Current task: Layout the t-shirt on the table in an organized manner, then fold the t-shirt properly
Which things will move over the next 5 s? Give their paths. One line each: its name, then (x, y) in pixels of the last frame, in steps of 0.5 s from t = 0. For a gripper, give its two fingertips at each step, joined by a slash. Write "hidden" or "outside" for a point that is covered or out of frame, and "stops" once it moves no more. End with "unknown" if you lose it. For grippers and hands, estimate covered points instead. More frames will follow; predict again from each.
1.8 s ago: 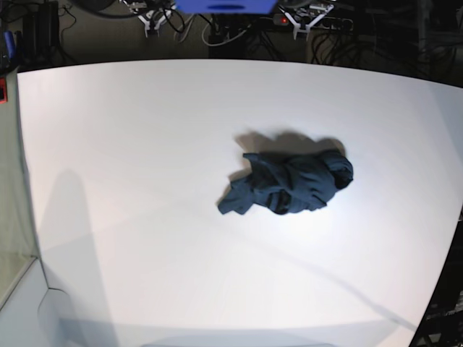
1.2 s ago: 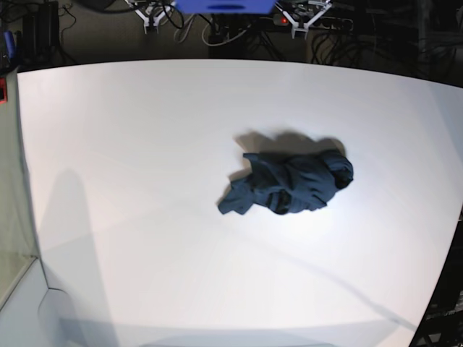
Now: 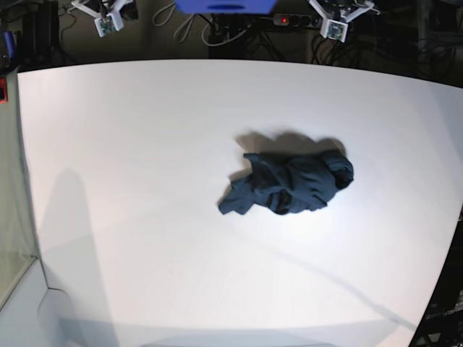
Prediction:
dark blue t-shirt: (291, 181) (291, 181) (291, 181) (291, 181) (291, 181) (290, 181) (287, 178) (284, 173) (277, 163) (272, 157) (271, 156)
robot's left gripper: (314, 24)/(314, 24) (346, 86)/(346, 86) (398, 157)/(379, 159) (388, 164)/(365, 168) (380, 165)/(359, 170) (369, 172)/(348, 175) (348, 172)/(330, 175) (336, 169)/(330, 170) (326, 156)/(320, 156) stops
robot's right gripper: (136, 18)/(135, 18) (143, 76)/(142, 77) (162, 108)/(162, 108) (161, 123)/(160, 123) (173, 122)/(156, 129) (174, 120)/(156, 126) (174, 120)/(156, 127) (237, 132)/(219, 141) (266, 133)/(249, 145) (275, 120)/(259, 131) (264, 119)/(248, 130)

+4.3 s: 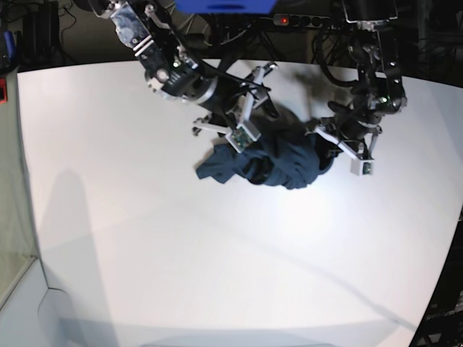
dark blue t-shirt: (272, 157) (271, 156) (271, 156) (271, 156) (269, 156) (259, 156) (256, 183) (272, 189) (291, 177) (281, 166) (261, 161)
robot's left gripper: (323, 154)/(317, 154) (324, 154)/(317, 154) (323, 154)/(317, 154) (323, 154)/(317, 154) (327, 152)/(321, 152) (340, 149)/(334, 148) (358, 186)/(350, 185) (364, 174)/(360, 177) (373, 167)/(372, 170) (379, 141)/(376, 154) (404, 134)/(397, 152)
robot's right gripper: (276, 117)/(260, 129) (266, 120)/(251, 131) (250, 132)/(234, 142) (258, 123)/(242, 133) (242, 142)/(241, 143) (196, 194)/(195, 195) (146, 228)/(144, 229) (143, 204)/(142, 204) (132, 199)/(131, 199) (124, 185)/(123, 185) (108, 181)/(107, 182)

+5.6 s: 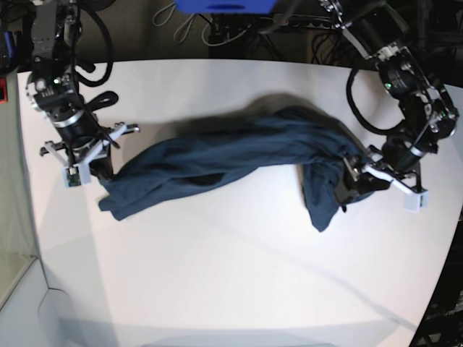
dark blue t-shirt: (257, 160) (257, 160) (257, 160) (257, 160) (256, 159) (254, 159) (246, 182) (233, 236) (223, 250) (225, 209) (225, 185)
robot's left gripper: (375, 190)/(341, 199) (356, 182)/(323, 197) (352, 161)/(324, 183) (344, 163)/(318, 186) (331, 169)/(322, 174) (332, 179)/(330, 180) (357, 217)/(355, 218) (364, 290)/(362, 291) (349, 338)/(348, 340) (346, 186)/(345, 187) (343, 134)/(338, 140)
robot's right gripper: (110, 180)/(108, 180) (110, 180)/(108, 180) (109, 177)/(108, 177) (110, 177)/(108, 177) (110, 176)/(108, 176) (110, 171)/(108, 171) (91, 193)/(89, 193) (74, 273)/(73, 273) (48, 310)/(47, 310) (102, 161)/(101, 162) (117, 123)/(104, 127)

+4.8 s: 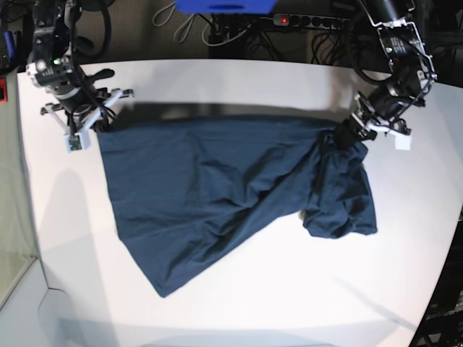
dark blue t-shirt: (226, 189) (223, 180) (223, 180) (223, 180) (223, 180) (238, 159) (251, 135) stops
robot's left gripper: (346, 142)/(341, 149) (349, 148)/(343, 152) (360, 136)/(347, 148) (345, 155)/(339, 160) (353, 149)/(353, 150) (374, 72)/(374, 72) (336, 21)/(335, 21) (351, 23)/(337, 28) (340, 58)/(318, 51) (319, 68)/(297, 57) (326, 86)/(294, 69)
robot's right gripper: (105, 132)/(104, 132) (118, 115)/(102, 120) (118, 116)/(102, 121) (118, 115)/(102, 121) (117, 118)/(101, 123) (116, 118)/(100, 124) (124, 120)/(107, 127) (153, 108)/(137, 119) stops

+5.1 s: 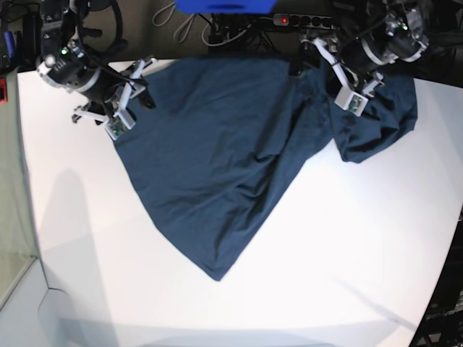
dark blue t-shirt: (251, 137) (251, 137) (252, 138) (265, 147) (266, 147) (270, 150) (273, 152) (275, 154) (273, 158) (270, 165) (268, 166)
robot's left gripper: (326, 91)/(294, 75) (314, 90)/(313, 89) (349, 187)/(348, 186) (388, 269)/(387, 269) (404, 262)/(403, 263) (435, 265)/(423, 269) (460, 181)/(439, 189) (422, 137)/(400, 143) (416, 144)/(396, 152) (430, 168)/(407, 174) (355, 224)/(329, 224)
robot's right gripper: (152, 108)/(137, 119) (151, 109)/(136, 119) (152, 109)/(136, 120) (150, 114)/(134, 125) (141, 128)/(125, 138) (143, 134)/(127, 144) (142, 144)/(126, 155) (186, 128)/(171, 142) (186, 136)/(182, 138) (161, 219)/(160, 220) (135, 251)/(133, 252)

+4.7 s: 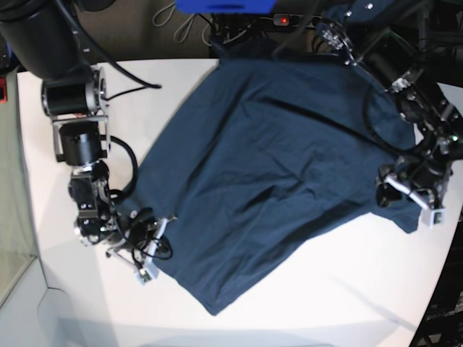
dark blue t-shirt: (269, 166) (268, 166) (268, 166) (271, 169) (269, 167) (268, 165) (266, 164) (267, 166) (264, 169) (300, 158) (300, 158)
robot's left gripper: (408, 198)/(382, 201) (312, 231)/(287, 229) (332, 228)/(309, 227) (358, 207)/(338, 210) (377, 156)/(357, 155) (366, 201)/(341, 195) (321, 240)/(299, 237) (335, 219)/(315, 219) (384, 152)/(363, 149) (404, 180)/(380, 178) (389, 192)/(368, 195)
robot's right gripper: (167, 247)/(166, 247) (156, 216)/(155, 216) (204, 135)/(203, 136) (239, 107)/(239, 108) (177, 183)/(176, 184) (172, 214)/(171, 215) (214, 107)/(213, 108) (201, 118)/(200, 118) (107, 189)/(106, 190) (128, 167)/(127, 168) (206, 91)/(205, 92)

